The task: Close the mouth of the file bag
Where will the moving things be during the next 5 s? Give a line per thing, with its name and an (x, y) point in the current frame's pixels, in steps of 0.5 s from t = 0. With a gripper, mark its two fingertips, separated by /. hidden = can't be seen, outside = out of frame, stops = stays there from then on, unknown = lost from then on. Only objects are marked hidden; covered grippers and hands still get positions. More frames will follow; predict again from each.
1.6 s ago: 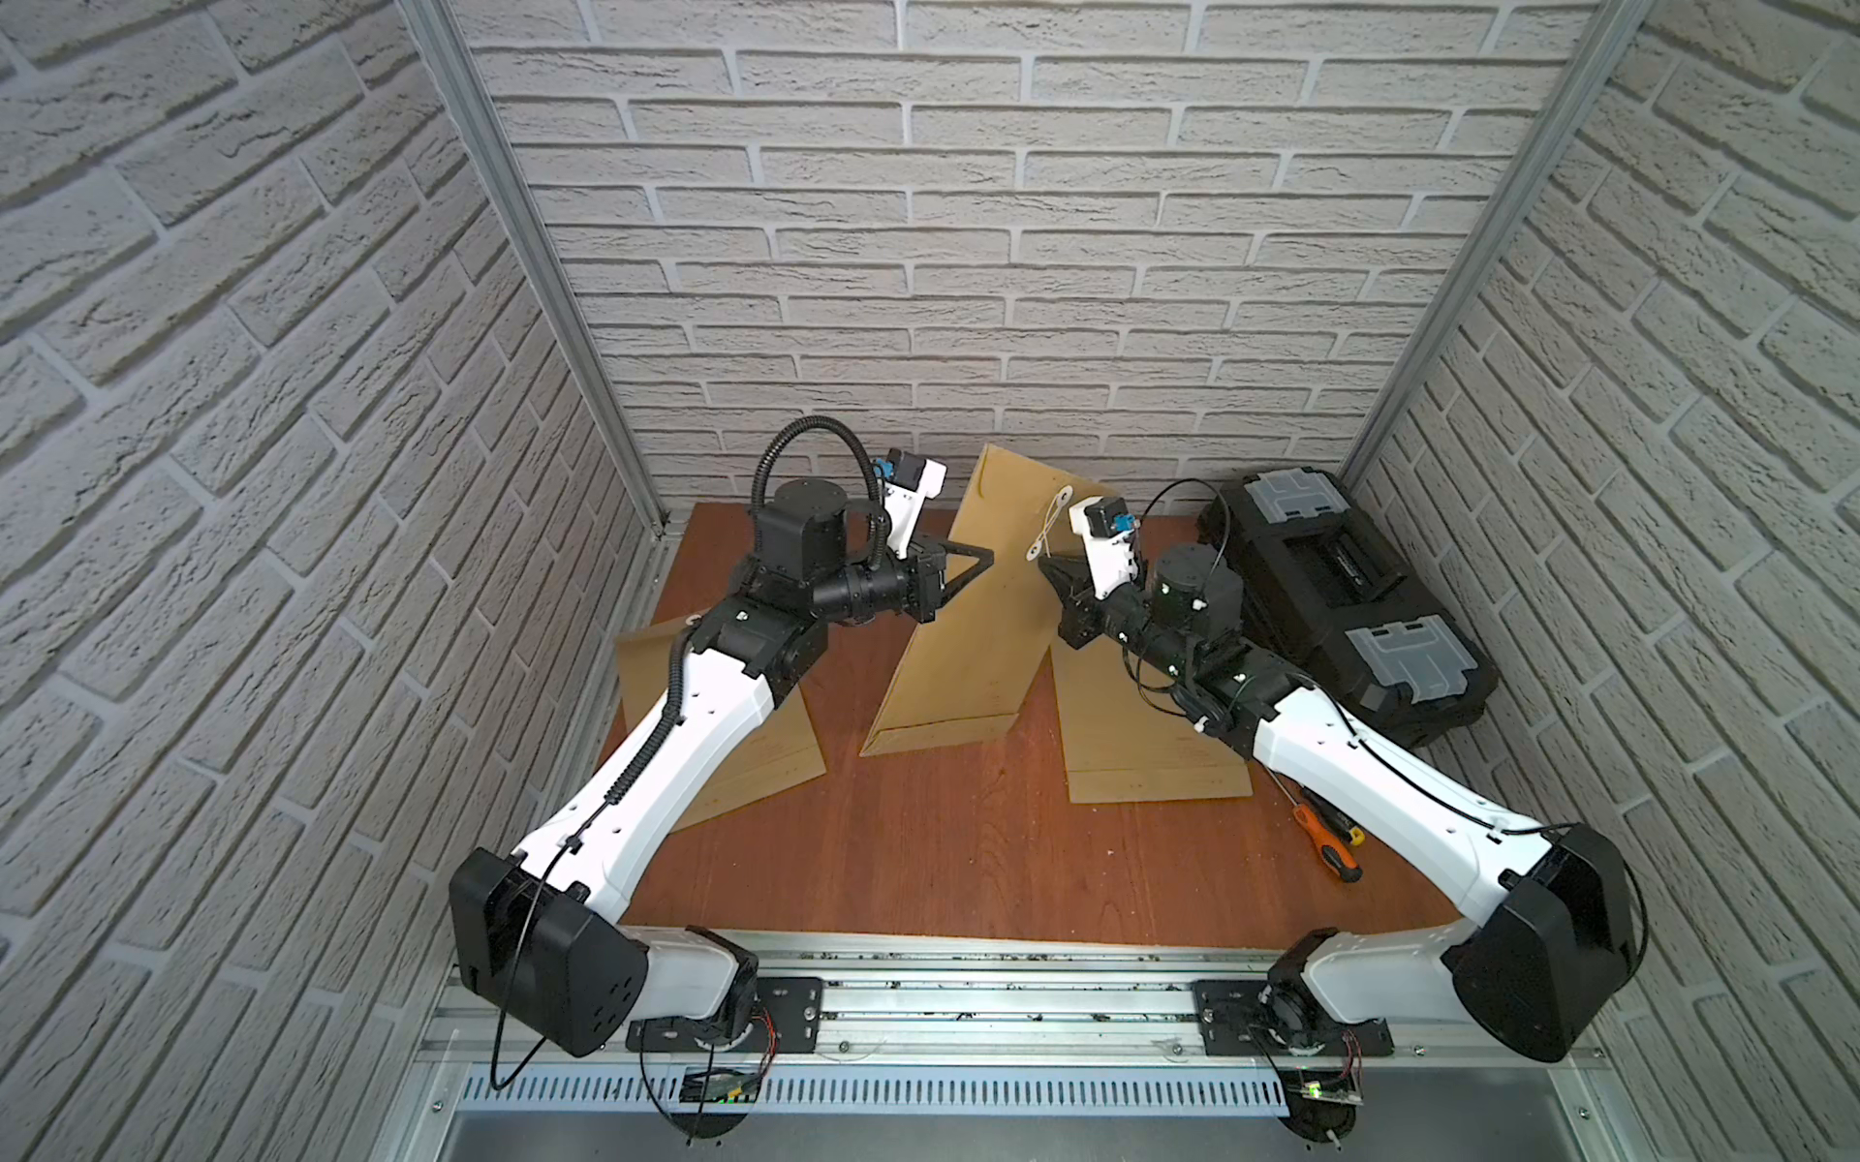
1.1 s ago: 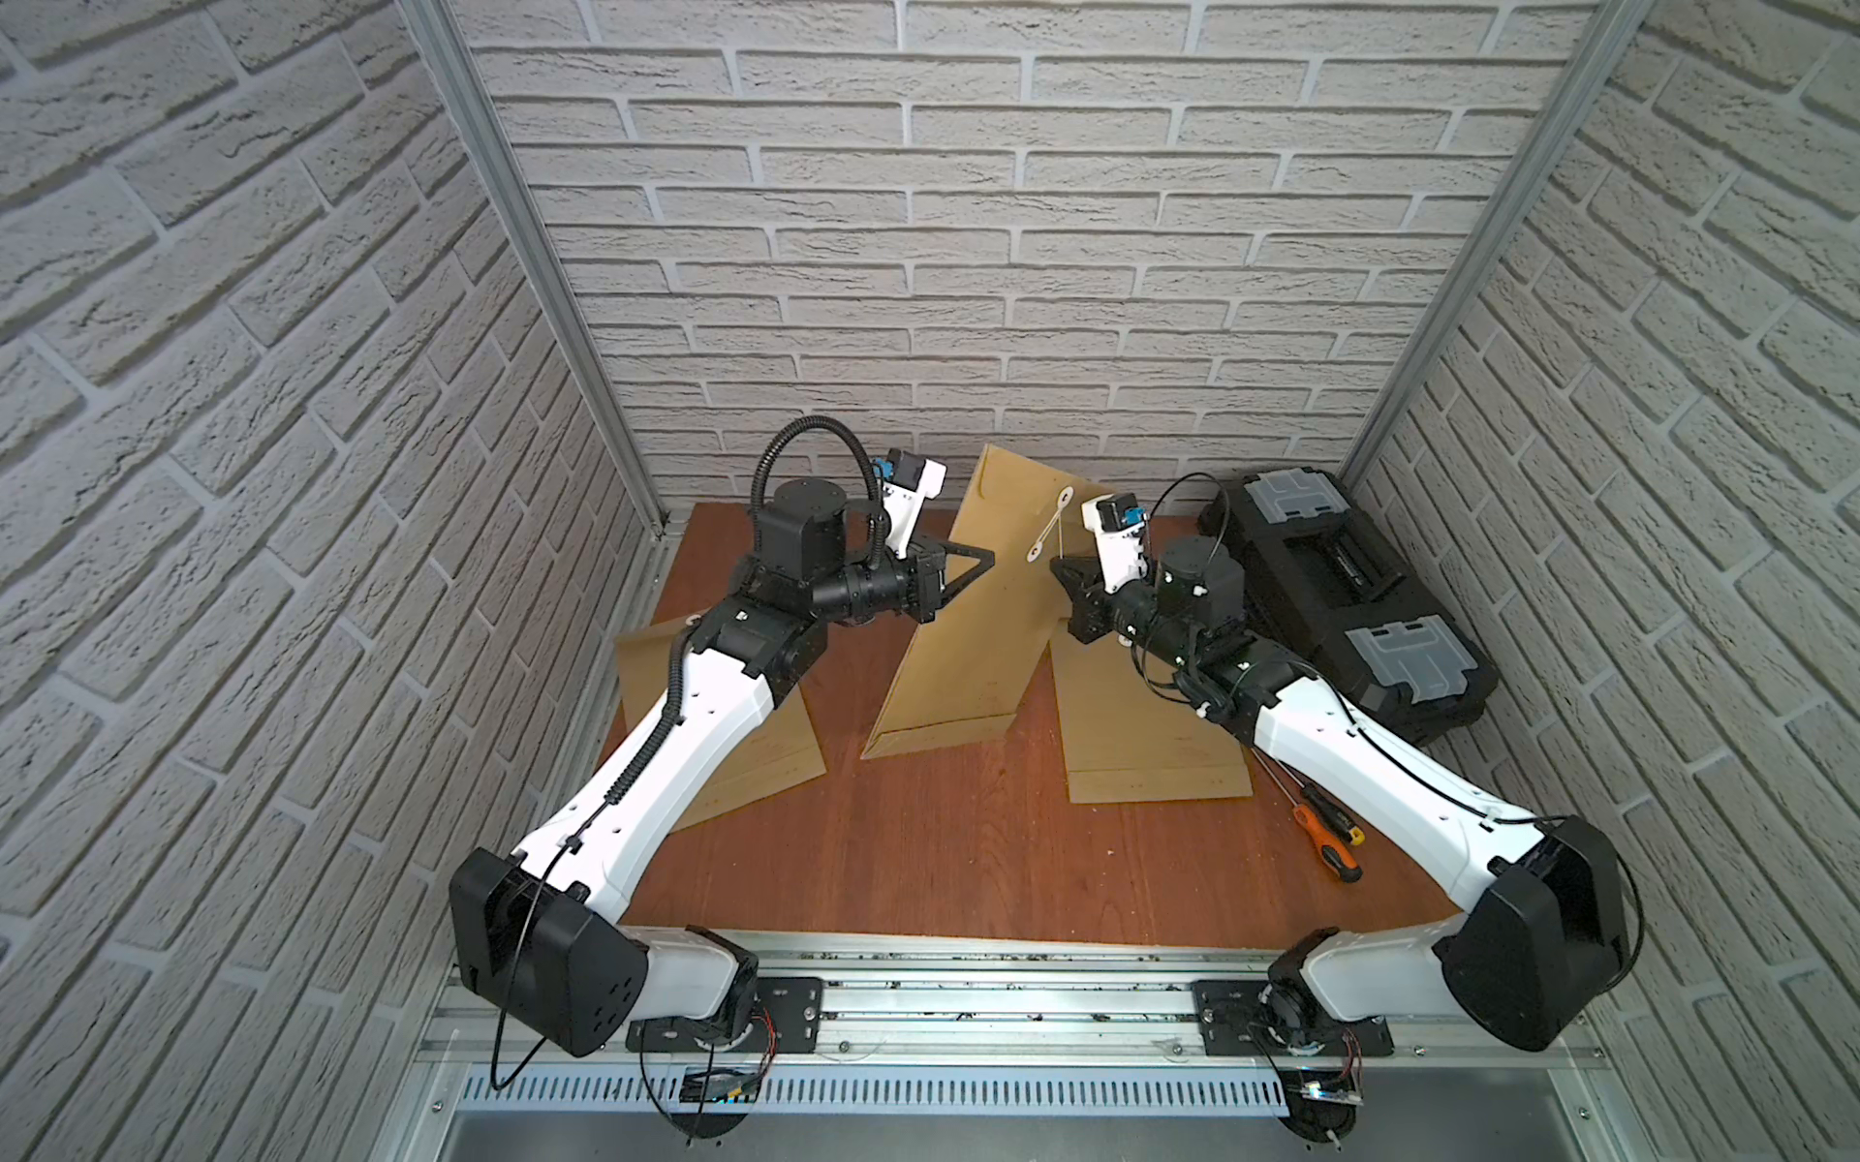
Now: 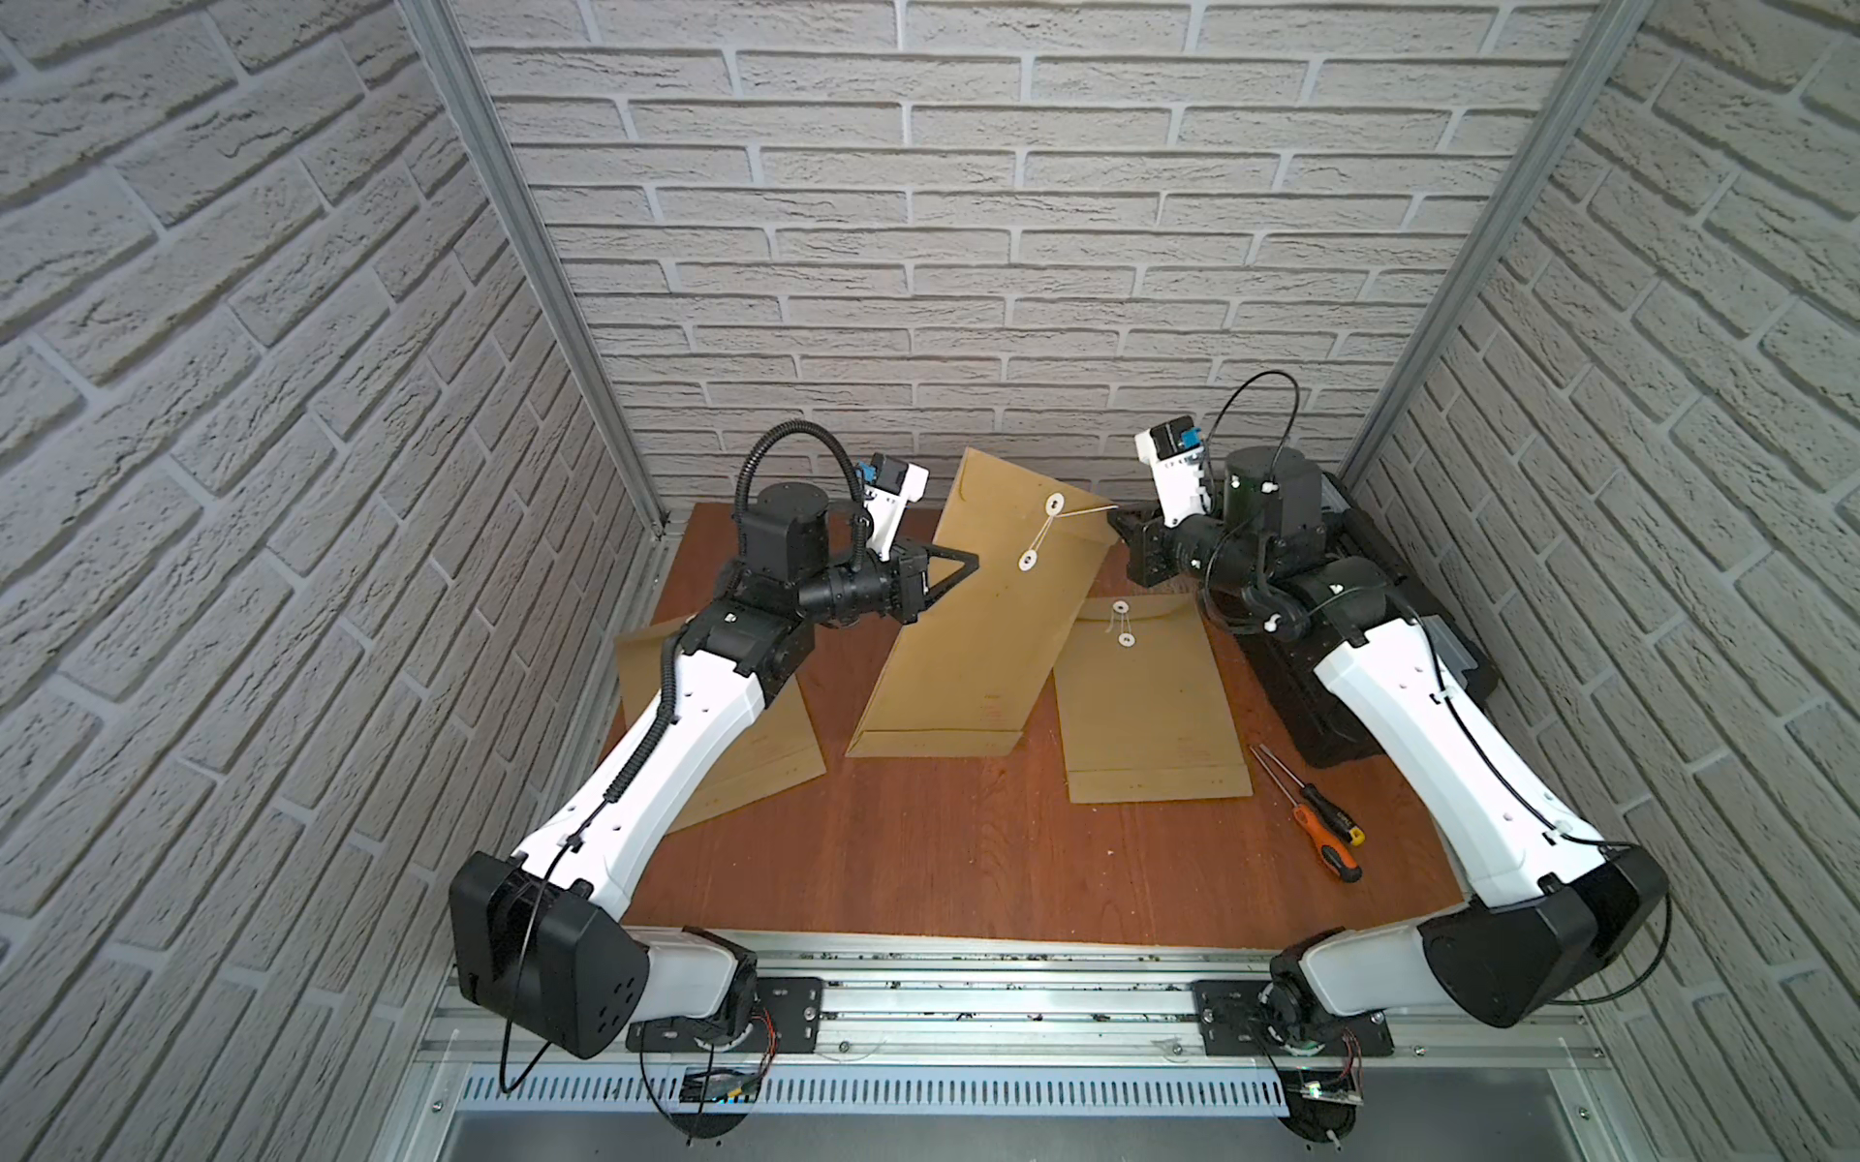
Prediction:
brown paper file bag: (982, 610) (985, 625) (986, 638) stops
robot's left gripper: (974, 561)/(975, 561) (975, 577)/(976, 577) (981, 592)/(981, 592) stops
robot's right gripper: (1112, 516)/(1113, 516) (1101, 508)/(1102, 508) (1091, 506)/(1092, 506) (1095, 542)/(1096, 542) (1069, 534)/(1070, 534) (1048, 544)/(1048, 544) (1027, 570)/(1028, 570) (1033, 606)/(1036, 605) (1036, 605)/(1039, 604) (1046, 602)/(1050, 601) (1060, 591)/(1062, 591)

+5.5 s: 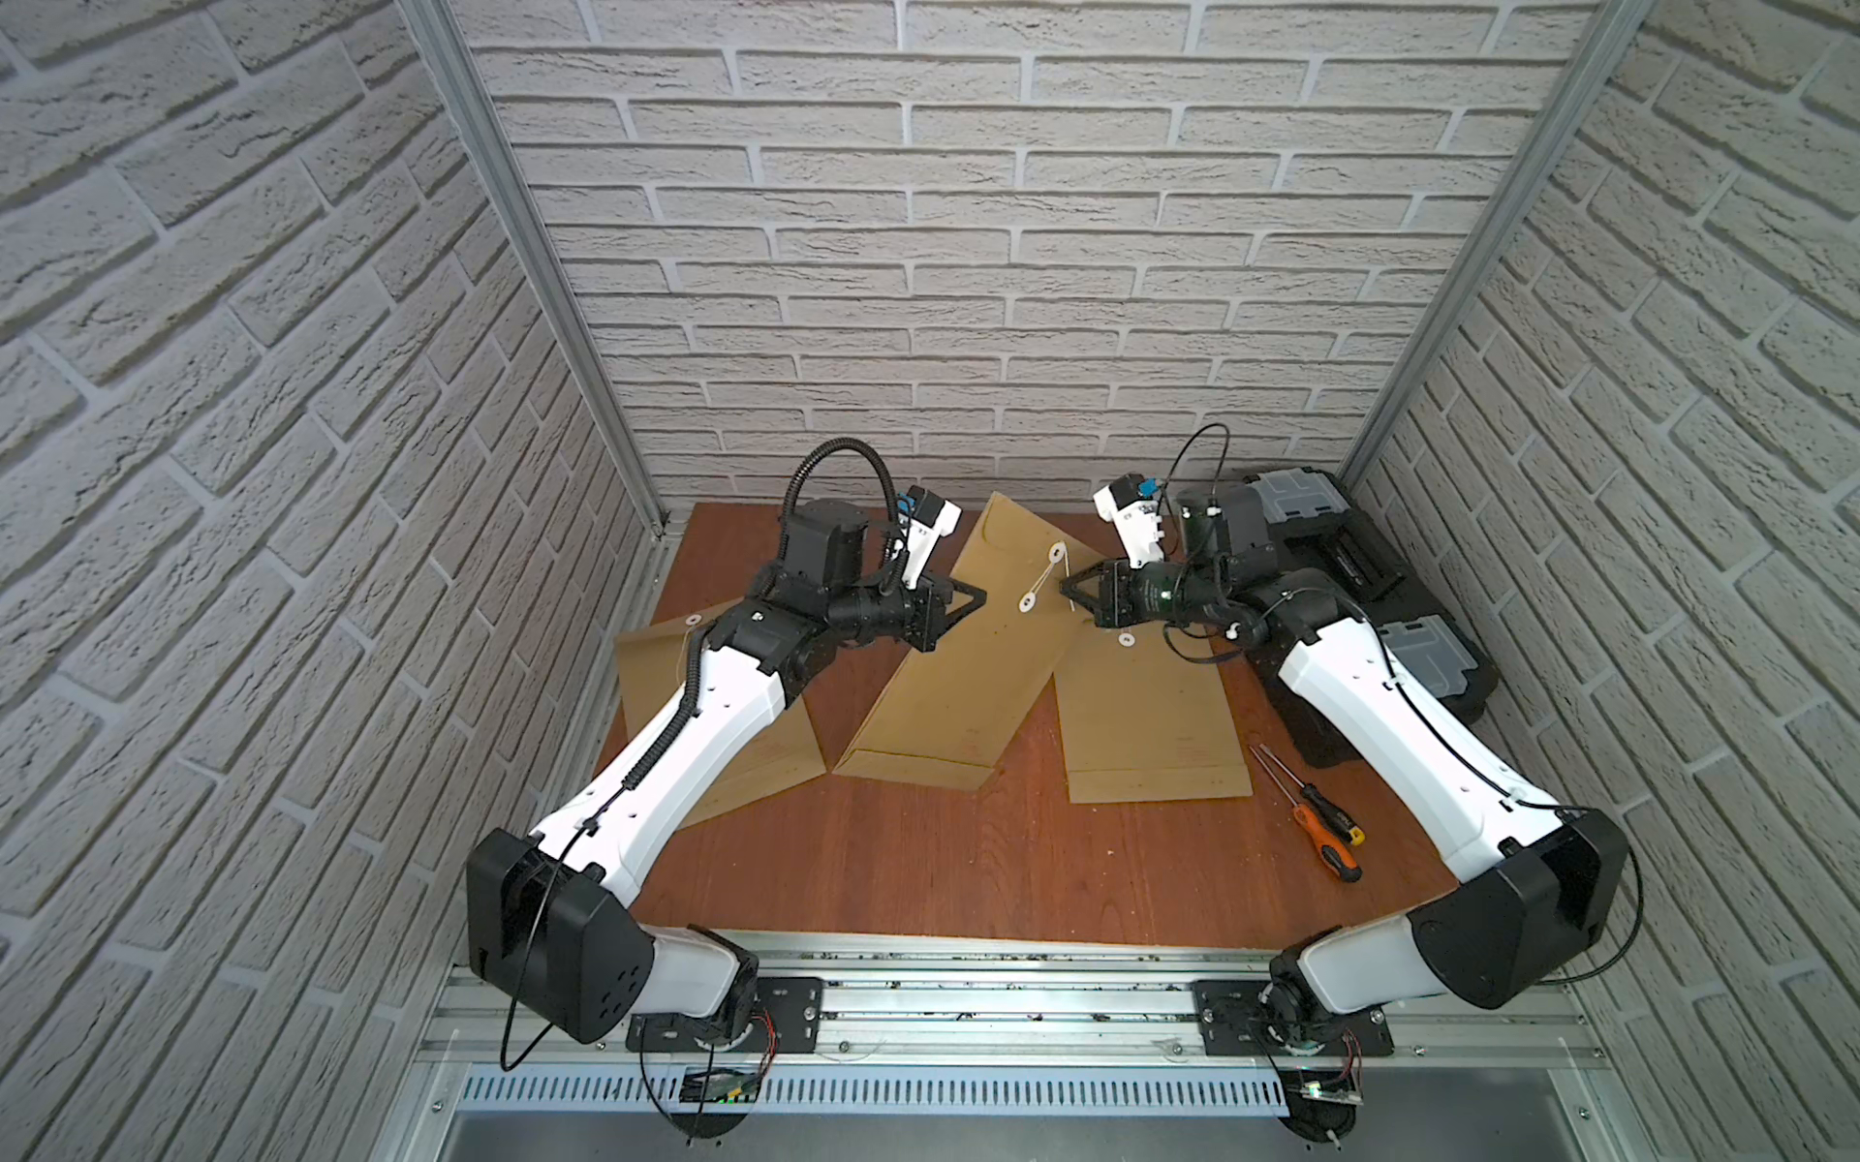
robot's right gripper: (1064, 587)/(1064, 587) (1027, 548)/(1027, 547) (1026, 608)/(1027, 607) (1041, 615)/(1041, 615) (1060, 601)/(1060, 601) (1076, 565)/(1077, 564) (1083, 551)/(1084, 551) (1089, 572)/(1091, 572) (1090, 578)/(1093, 577) (1094, 577)/(1095, 577) (1100, 526)/(1100, 526)

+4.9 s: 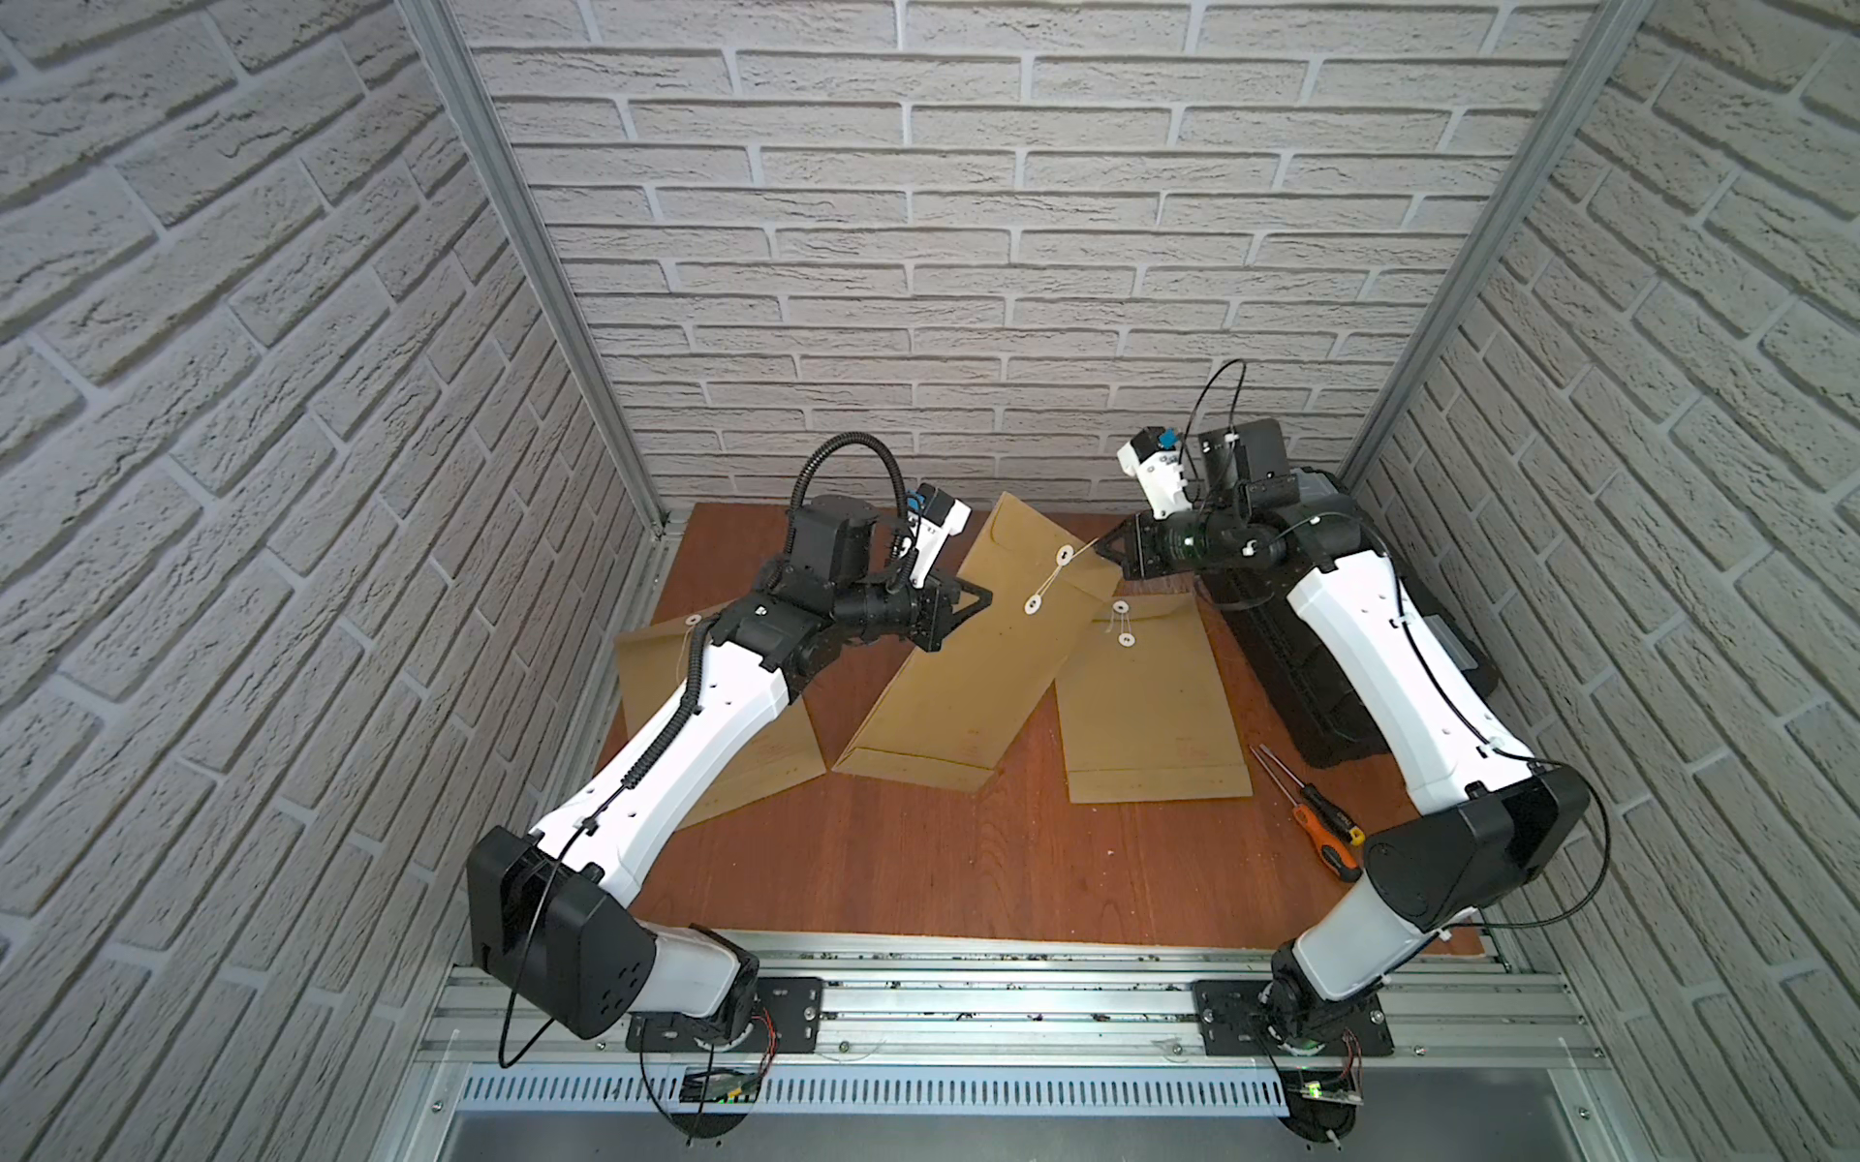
brown paper file bag: (982, 648) (985, 639) (988, 642) (985, 647) (959, 644) (954, 657) (964, 681) (988, 689) stops
robot's left gripper: (990, 599)/(991, 599) (992, 593)/(992, 594) (992, 593)/(993, 594) (990, 596)/(991, 597) (973, 578)/(974, 579) (899, 617)/(900, 617) (926, 630)/(926, 630) (935, 636)/(956, 631) (796, 624)/(861, 610) (710, 724)/(766, 695) (733, 760)/(769, 725)
robot's right gripper: (1101, 548)/(1102, 548) (1085, 525)/(1085, 525) (1058, 533)/(1059, 533) (1041, 582)/(1044, 581) (1056, 614)/(1073, 610) (1083, 611)/(1101, 610) (1076, 612)/(1093, 611) (1072, 616)/(1089, 616) (967, 664)/(991, 667) (817, 733)/(843, 734) (801, 745)/(827, 750)

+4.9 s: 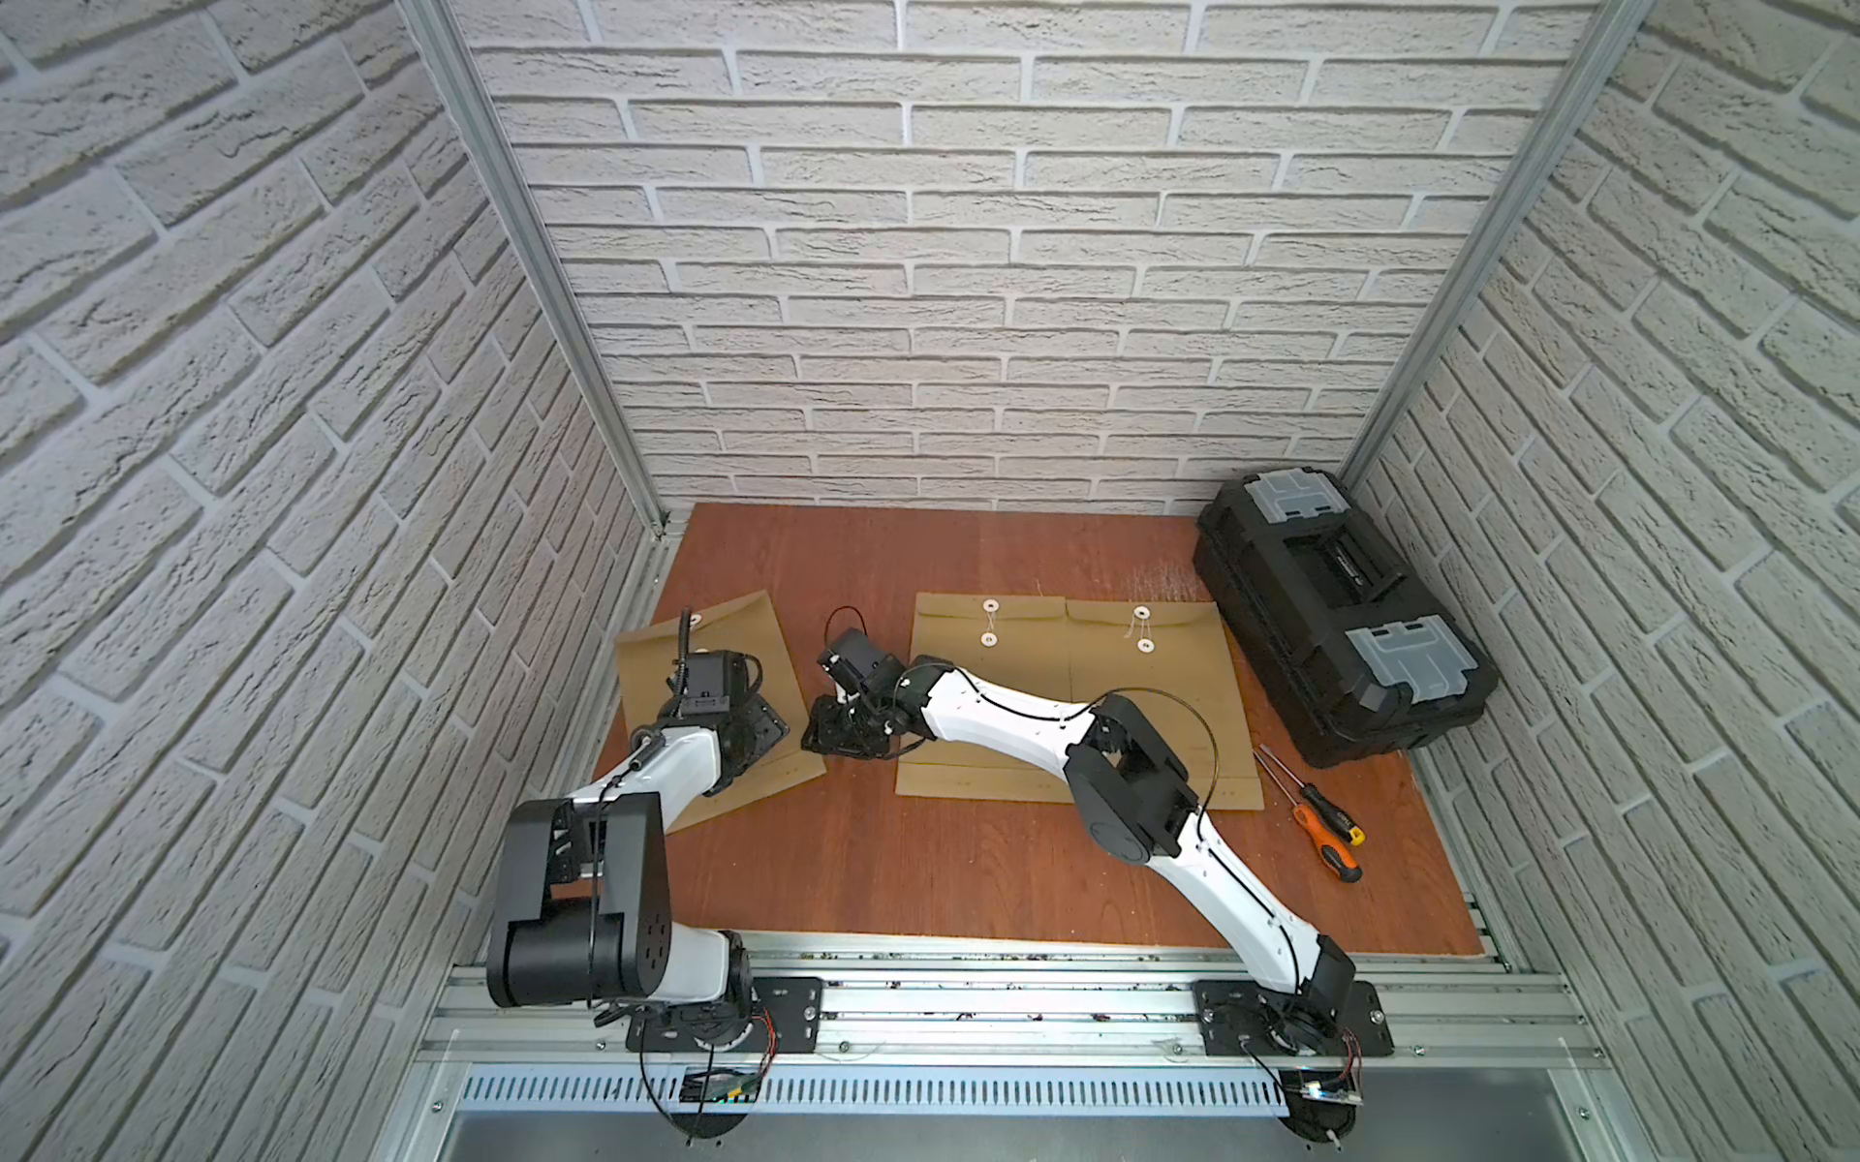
brown paper file bag: (712, 706) (710, 706) (708, 706) (750, 668) (827, 640) (838, 673) (850, 684) (864, 688) (854, 666) (864, 627) (910, 566)
robot's left gripper: (729, 760)/(767, 725) (744, 755)/(774, 719) (752, 754)/(782, 719) (752, 660)/(811, 646) (844, 692)/(894, 737) (860, 691)/(880, 723) (874, 698)/(877, 702) (881, 699)/(882, 702) (879, 686)/(888, 701) (838, 595)/(881, 625) (754, 553)/(812, 552)
robot's right gripper: (803, 745)/(828, 749) (787, 727)/(803, 736) (791, 737)/(792, 737) (818, 688)/(819, 688) (897, 666)/(897, 667) (911, 665)/(912, 665) (939, 646)/(952, 666) (916, 641)/(935, 666) (901, 641)/(901, 642) (918, 550)/(918, 550) (996, 490)/(996, 491)

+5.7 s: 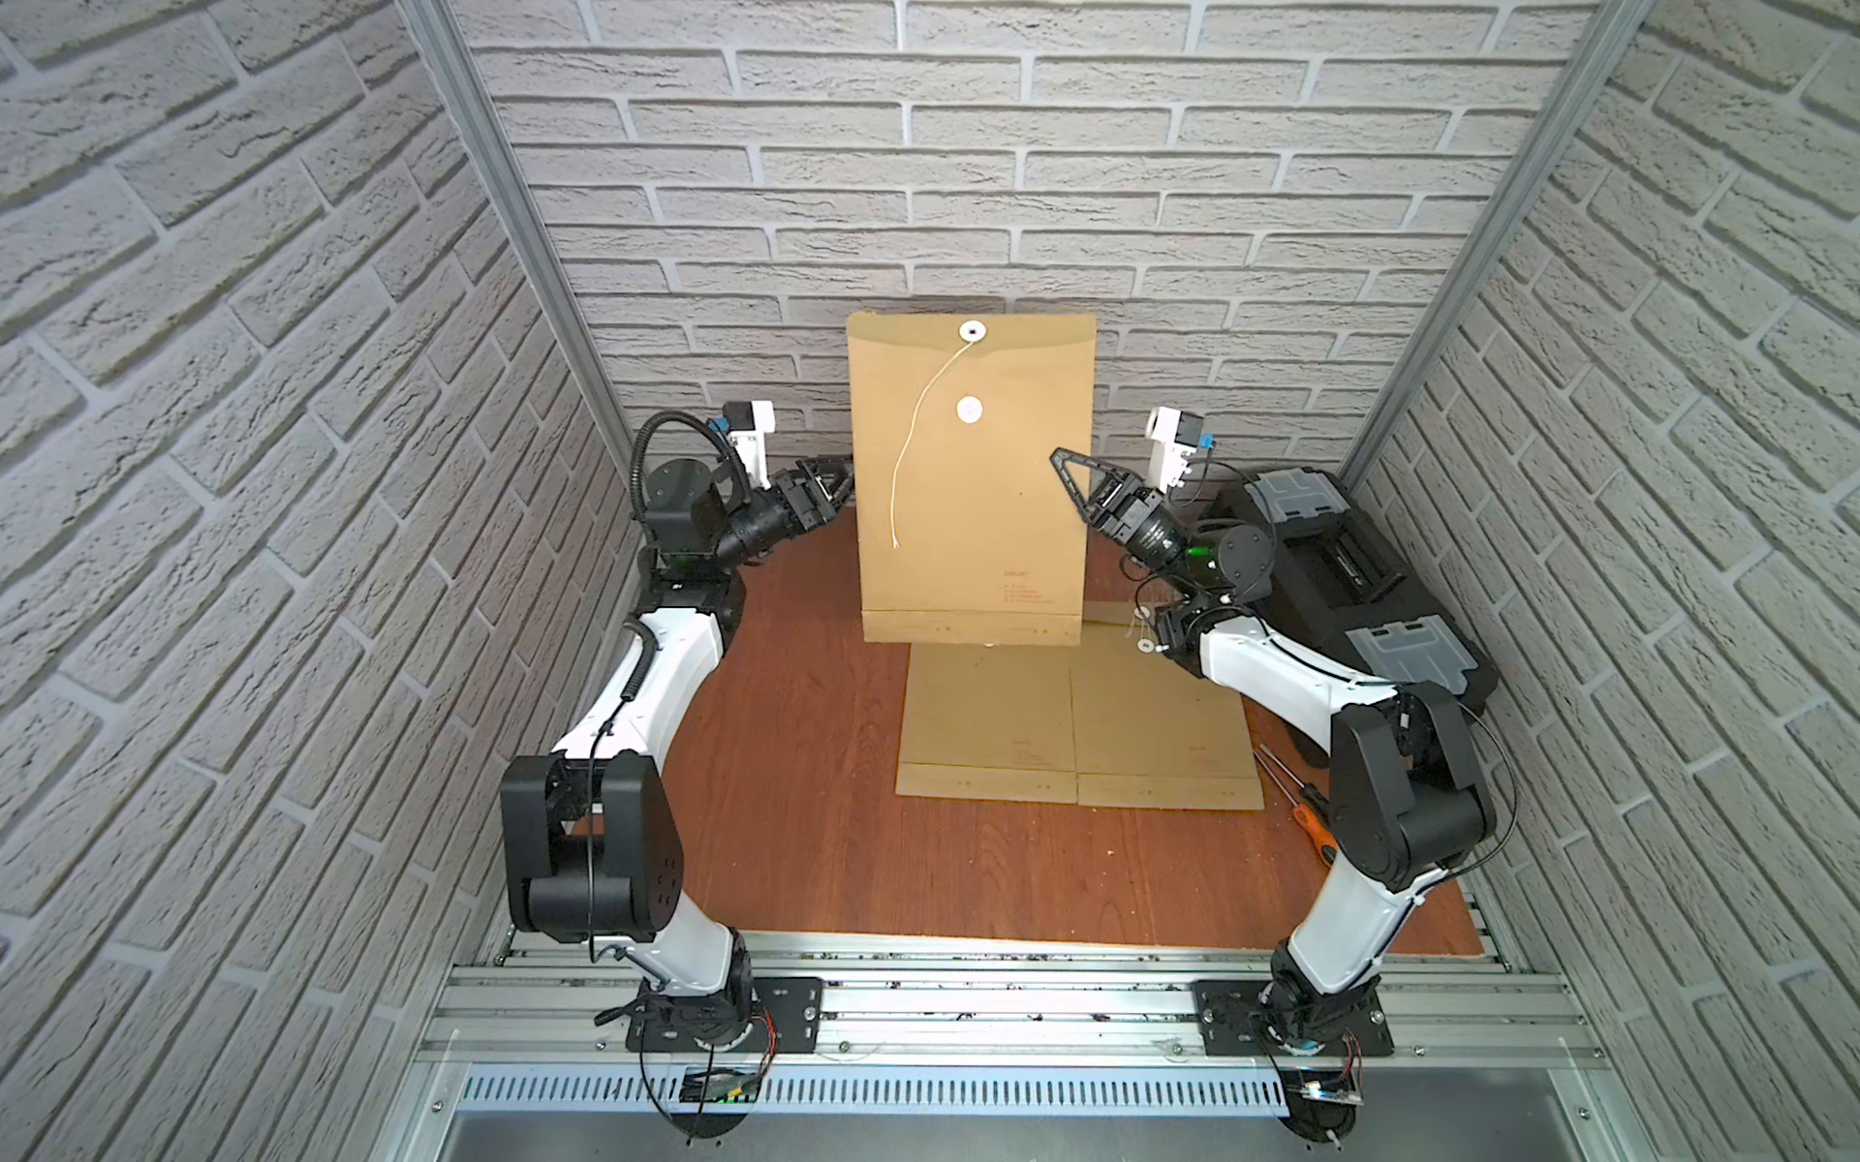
brown paper file bag: (974, 482) (991, 494) (988, 504) (982, 526) (961, 524) (947, 526) (988, 558) (989, 550) (979, 523) (991, 529) (994, 532)
robot's left gripper: (847, 472)/(868, 461) (831, 464)/(847, 459) (881, 480)/(897, 479) (905, 481)/(908, 482) (905, 479)/(905, 479) (908, 498)/(908, 498) (967, 531)/(968, 531) (960, 523)/(961, 524) (956, 497)/(957, 498) (970, 505)/(971, 506) (975, 508)/(977, 509)
robot's right gripper: (1054, 454)/(1053, 454) (1069, 464)/(1069, 464) (1064, 472)/(1064, 472) (1058, 489)/(1058, 489) (1065, 497)/(1061, 501) (1068, 545)/(1081, 553) (939, 608)/(959, 608) (971, 616)/(978, 616) (1031, 605)/(1039, 603) stops

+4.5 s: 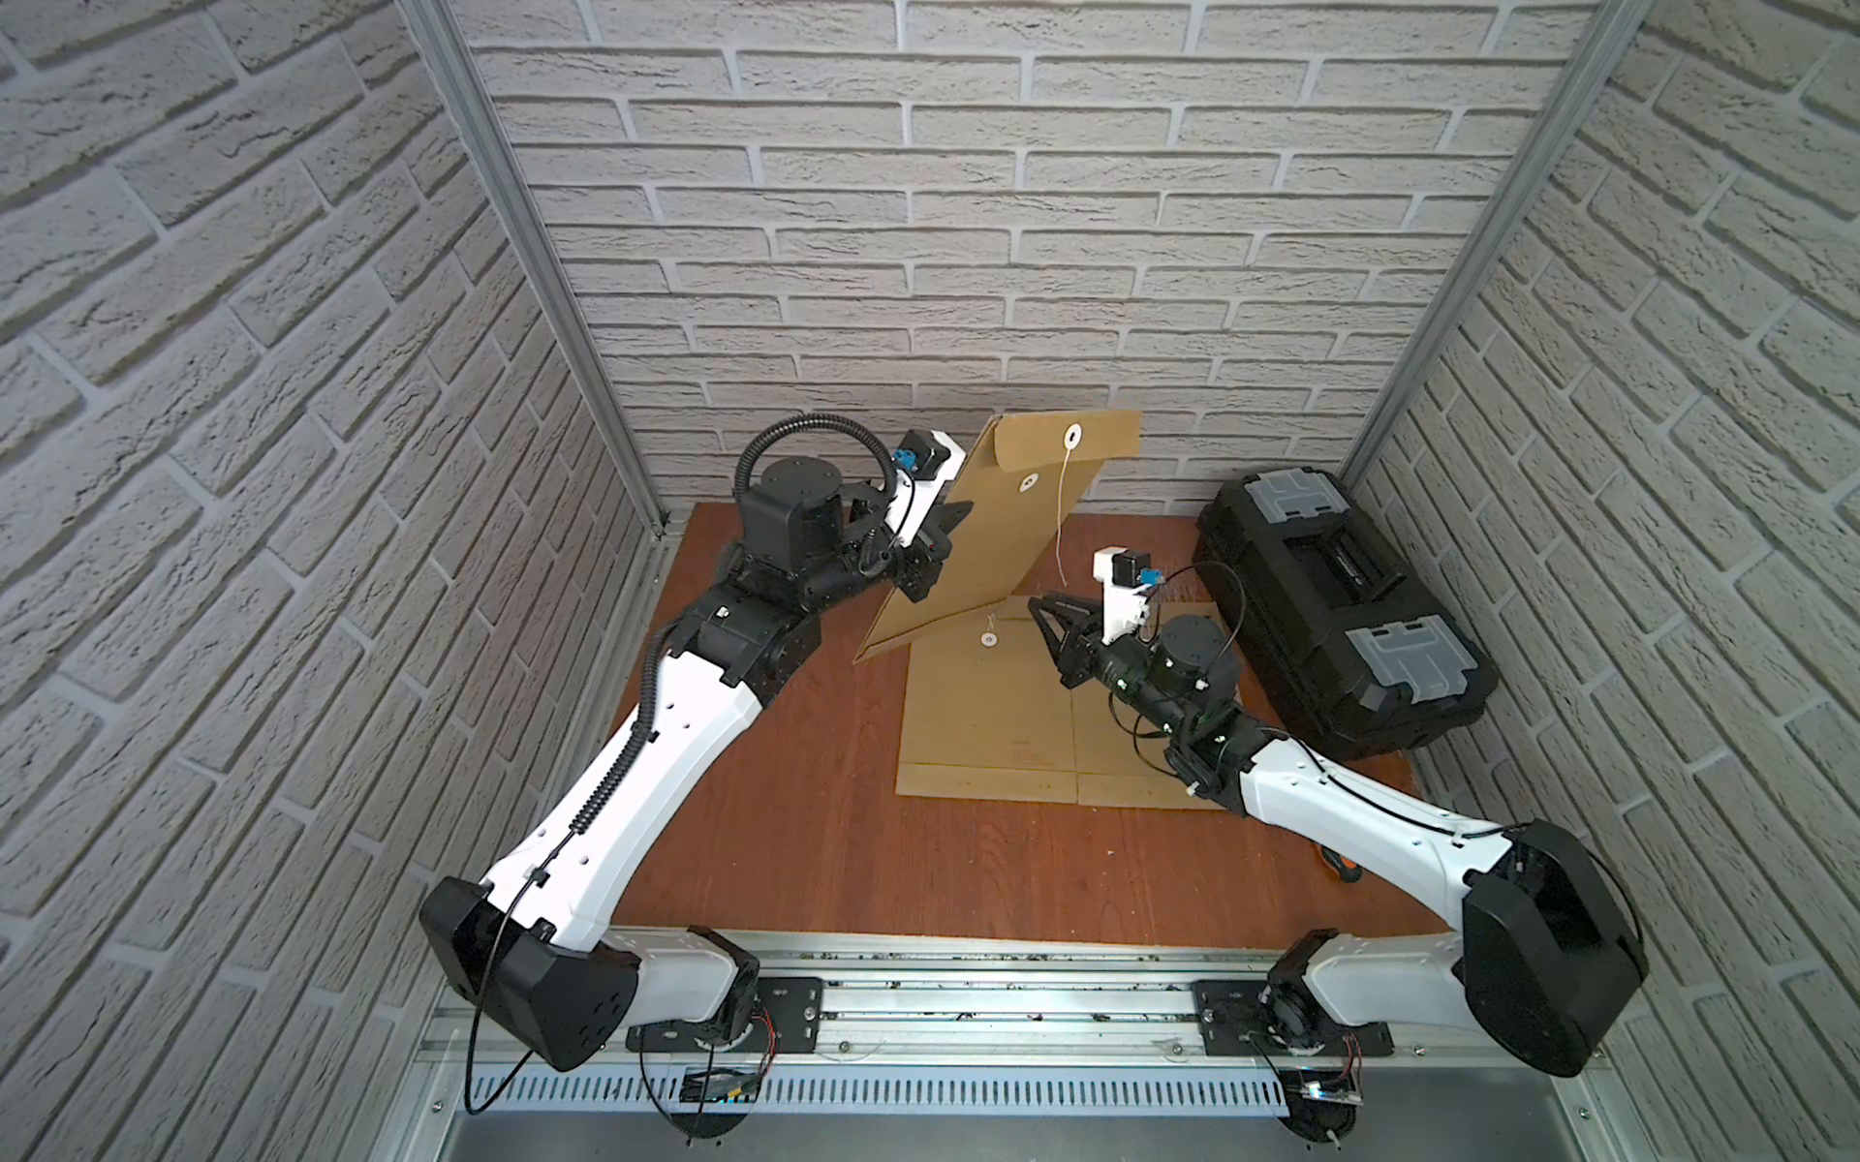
robot's right gripper: (1031, 602)/(1043, 597) (1038, 607)/(1050, 601) (1043, 603)/(1055, 597) (1043, 608)/(1059, 599) (1048, 600)/(1062, 593) (1056, 588)/(1071, 581) (1067, 591)/(1083, 584) (1074, 615)/(1098, 603) (1061, 596)/(1085, 582) (1051, 596)/(1073, 583) (1053, 591)/(1054, 590)

